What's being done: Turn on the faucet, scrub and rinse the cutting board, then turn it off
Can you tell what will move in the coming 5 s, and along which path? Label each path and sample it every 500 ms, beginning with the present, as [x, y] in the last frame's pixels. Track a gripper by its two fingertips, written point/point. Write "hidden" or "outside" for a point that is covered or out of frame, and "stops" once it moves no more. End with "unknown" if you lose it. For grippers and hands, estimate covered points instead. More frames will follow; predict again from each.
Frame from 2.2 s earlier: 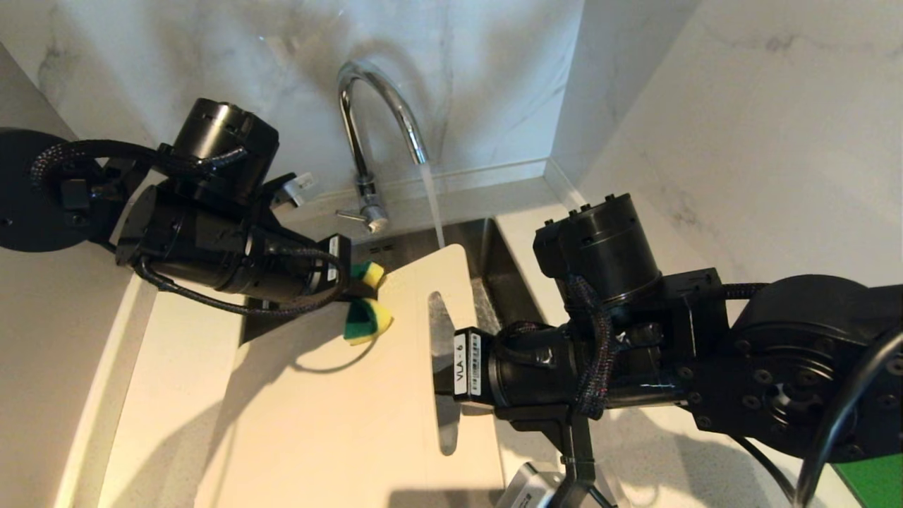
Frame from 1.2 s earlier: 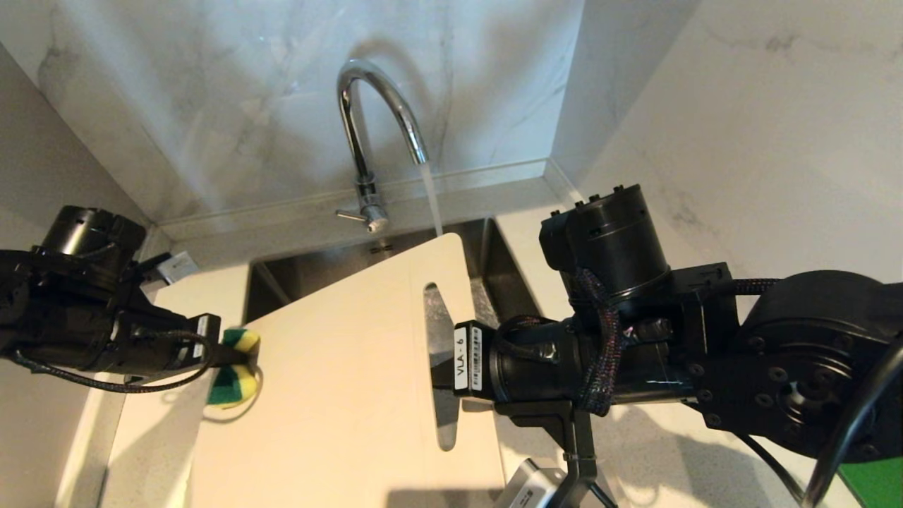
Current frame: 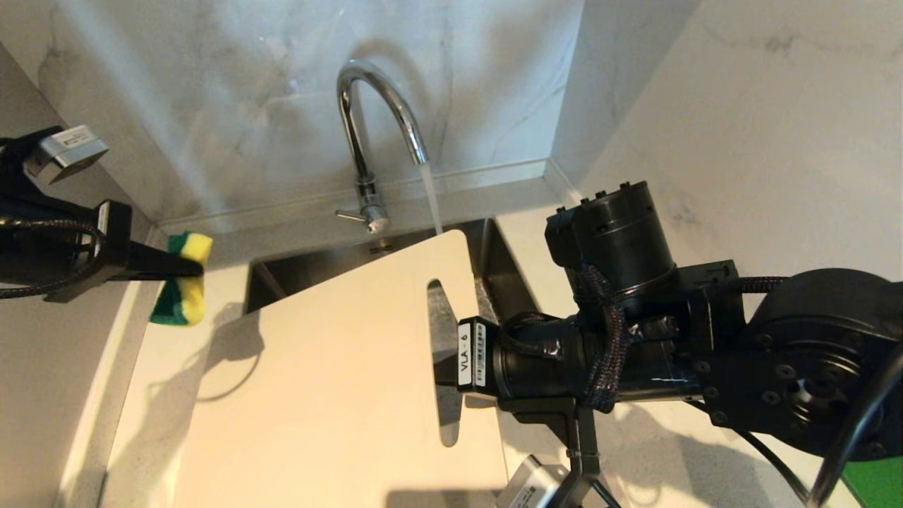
beige cutting board: [344, 397] [372, 392] [390, 389] [380, 389] [372, 387] [372, 388] [387, 385] [405, 380] [413, 373] [416, 367] [403, 370]
yellow and green sponge: [181, 279] [270, 358] [320, 420] [255, 436] [188, 437] [179, 400] [262, 424] [336, 466] [314, 479] [282, 489] [213, 479]
robot's left gripper: [194, 277]/[196, 276] [326, 372]/[328, 372] [324, 414]/[326, 413] [262, 428]/[264, 428] [191, 435]/[193, 434] [171, 376]/[173, 375] [281, 428]/[283, 428] [353, 463]/[355, 464] [324, 485]/[326, 486] [282, 495]/[284, 496] [212, 480]/[213, 480]
robot's right gripper: [437, 375]/[430, 373] [449, 365]/[443, 363] [458, 364]/[452, 362] [458, 362]/[452, 360] [458, 363]/[452, 361] [461, 367]/[455, 365] [465, 364]/[459, 362] [482, 368]/[476, 365] [485, 366]/[479, 363] [482, 358]/[476, 354] [483, 357]/[477, 354]

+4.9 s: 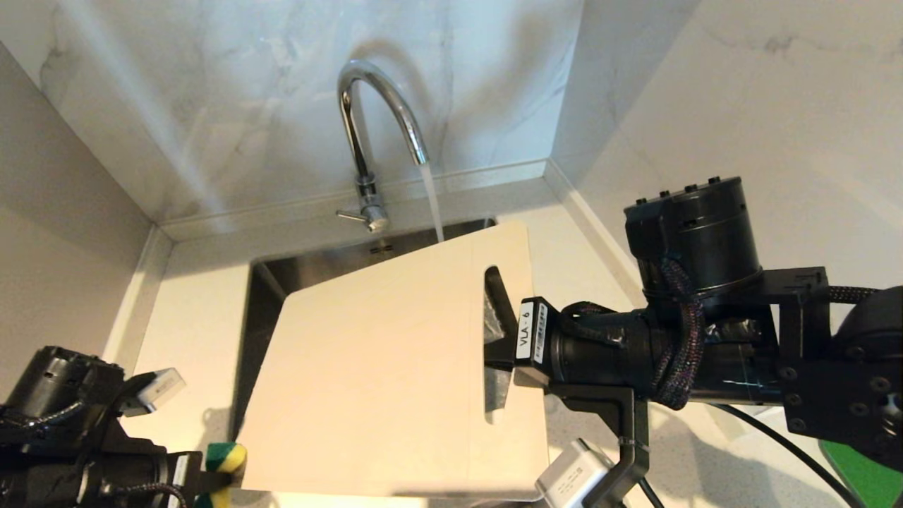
beige cutting board: [402, 367] [409, 393] [434, 397] [450, 363] [462, 324] [469, 306] [472, 293] [466, 292] [457, 297] [449, 298] [440, 298]
yellow and green sponge: [219, 487] [174, 426] [180, 368] [223, 339] [252, 328] [260, 335] [266, 340] [268, 341] stops
robot's left gripper: [221, 484]/[222, 484] [181, 421]/[182, 421] [186, 361]/[188, 360] [234, 330]/[235, 329] [262, 323]/[263, 322] [268, 329]/[269, 329] [274, 336]/[276, 335] [277, 338]/[278, 337] stops
robot's right gripper: [482, 358]/[477, 354] [496, 375]/[491, 372] [519, 387]/[514, 384] [528, 362]/[524, 359] [531, 322]/[527, 318] [541, 306]/[537, 302] [534, 296]/[530, 292] [527, 297]/[523, 294] [516, 303]/[512, 299] [508, 302]/[504, 299] [501, 301]/[497, 298]

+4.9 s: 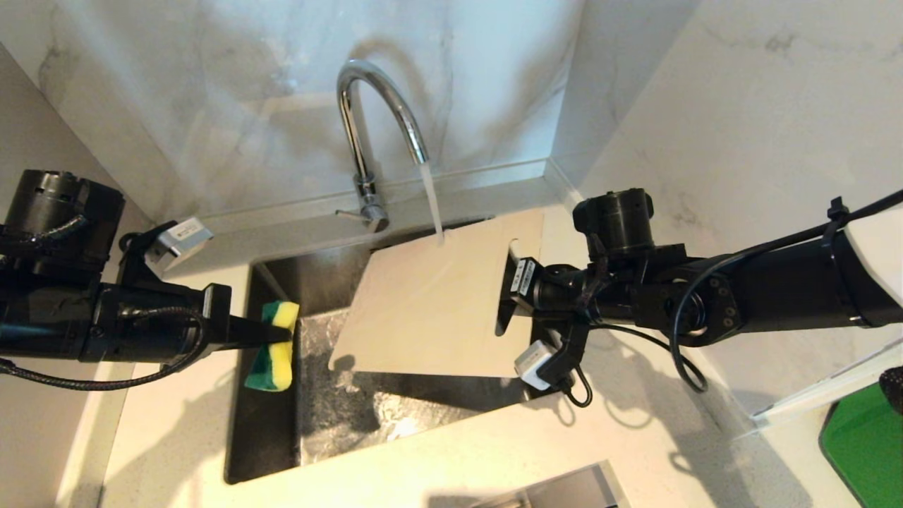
beige cutting board: [442, 298] [432, 297] [427, 295] [423, 293] [413, 295] [417, 296] [426, 299] [422, 323] [400, 342] [387, 350] [378, 355]
yellow and green sponge: [272, 346] [273, 348] [274, 349] [274, 349] [274, 347] [274, 347] [273, 346] [270, 343] [277, 346] [312, 340] [357, 331]
robot's left gripper: [280, 342]/[282, 341] [282, 344]/[283, 343] [282, 344]/[284, 344] [282, 344]/[284, 344] [282, 343]/[284, 343] [283, 343]/[284, 342] [282, 342]/[283, 342] [279, 337]/[280, 336] [281, 340]/[283, 340] [335, 331]/[336, 330] [364, 328]/[365, 327]
robot's right gripper: [502, 301]/[498, 298] [493, 301]/[489, 298] [489, 299]/[485, 297] [484, 294]/[480, 291] [472, 293]/[468, 290] [474, 297]/[470, 294] [486, 299]/[482, 296] [494, 318]/[490, 315] [473, 334]/[468, 331] [455, 345]/[450, 343] [450, 347]/[445, 345]

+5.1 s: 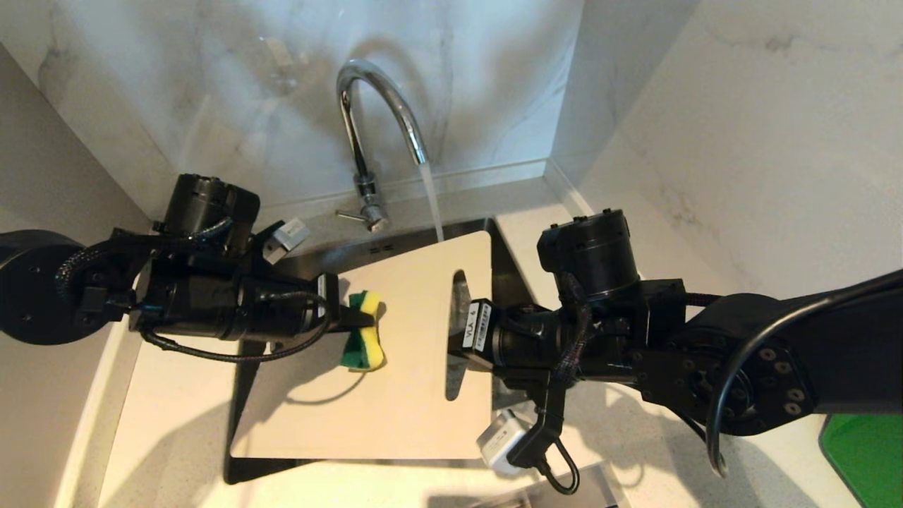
beige cutting board: [377, 356] [376, 347] [374, 344] [370, 341] [367, 340] [370, 344] [375, 345] [382, 347] stops
yellow and green sponge: [363, 330] [352, 314] [312, 327] [274, 341] [240, 338] [296, 292] [338, 280] [336, 293] [335, 306] [305, 324] [274, 331]
robot's left gripper: [365, 326]/[366, 325] [351, 309]/[352, 308] [311, 326]/[313, 325] [268, 344]/[269, 343] [240, 342]/[241, 341] [286, 285]/[287, 284] [389, 270]/[390, 269] [385, 281]/[386, 280] [344, 305]/[346, 304] [301, 325]/[302, 324] [272, 331]/[273, 330]

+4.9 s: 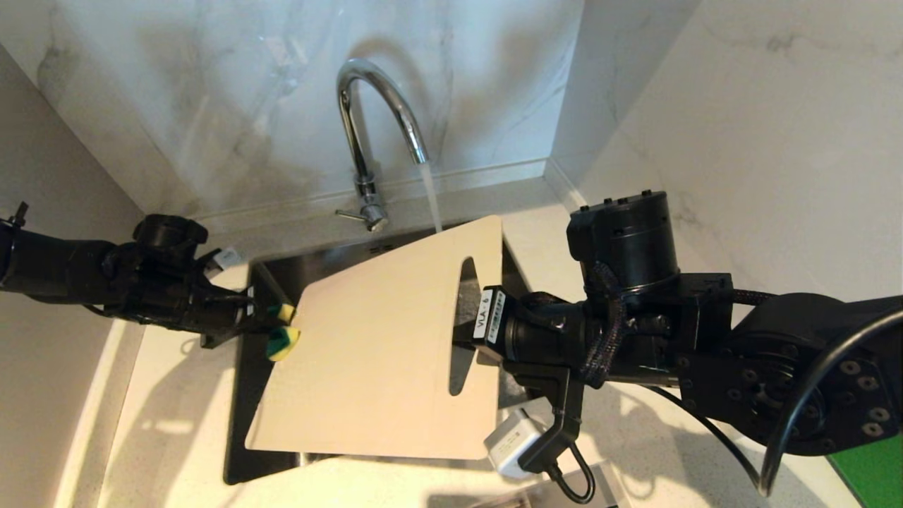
beige cutting board: [387, 347] [375, 346] [371, 343] [385, 342] [398, 340] [401, 337] [400, 324] [393, 322] [382, 324] [383, 329] [403, 347]
yellow and green sponge: [281, 333] [258, 322] [277, 291] [313, 327] [350, 364] [329, 388] [279, 398] [240, 399] [216, 369] [210, 319] [226, 321]
robot's left gripper: [279, 331]/[280, 330] [259, 321]/[260, 320] [284, 290]/[285, 289] [340, 331]/[342, 331] [370, 369]/[372, 369] [332, 387]/[334, 387] [283, 387]/[284, 386] [244, 402]/[245, 402] [222, 370]/[223, 369] [214, 308]/[215, 307] [242, 305]/[243, 304]
robot's right gripper: [451, 337]/[447, 334] [452, 338]/[447, 335] [454, 336]/[449, 333] [457, 333]/[452, 330] [459, 332]/[454, 329] [461, 330]/[456, 326] [462, 326]/[457, 323] [461, 321]/[457, 318] [463, 322]/[458, 319] [465, 325]/[460, 321] [476, 338]/[471, 334]

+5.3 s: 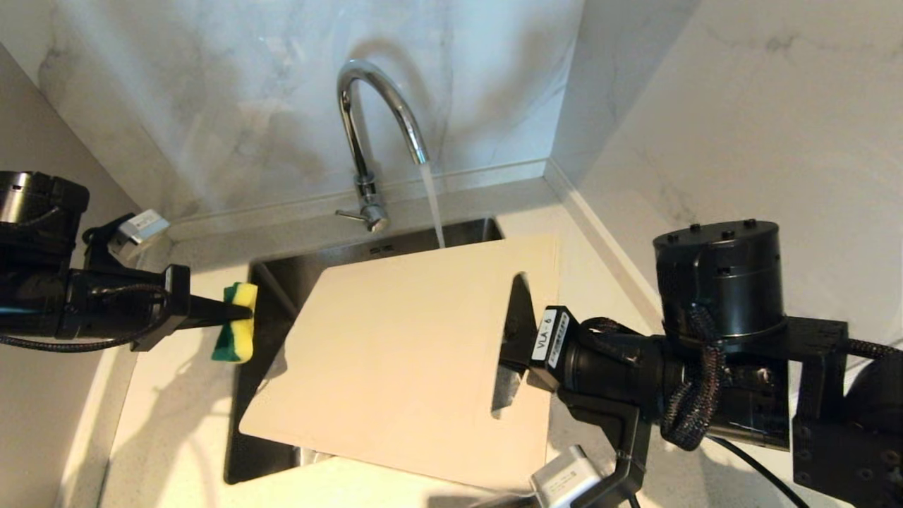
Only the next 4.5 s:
beige cutting board: [416, 358] [454, 387] [508, 406] [581, 417] [654, 421] [678, 419] [676, 415] [666, 420] [651, 426] [636, 411]
yellow and green sponge: [236, 322] [237, 326] [241, 328] [247, 332] [248, 333] [251, 335] [255, 338] [258, 341] stops
robot's left gripper: [242, 319]/[243, 318] [244, 324]/[245, 323] [248, 325]/[249, 324] [252, 328]/[253, 327] [253, 329]/[255, 328] [256, 333]/[257, 332] [259, 336]/[260, 335] [265, 340]/[266, 339] stops
robot's right gripper: [498, 356]/[494, 352] [541, 392]/[536, 388] [606, 422]/[602, 416] [674, 448]/[671, 442] [734, 461]/[733, 454] [761, 467]/[760, 459] [755, 468]/[753, 459] [734, 491]/[731, 480] outside outside/[681, 505]

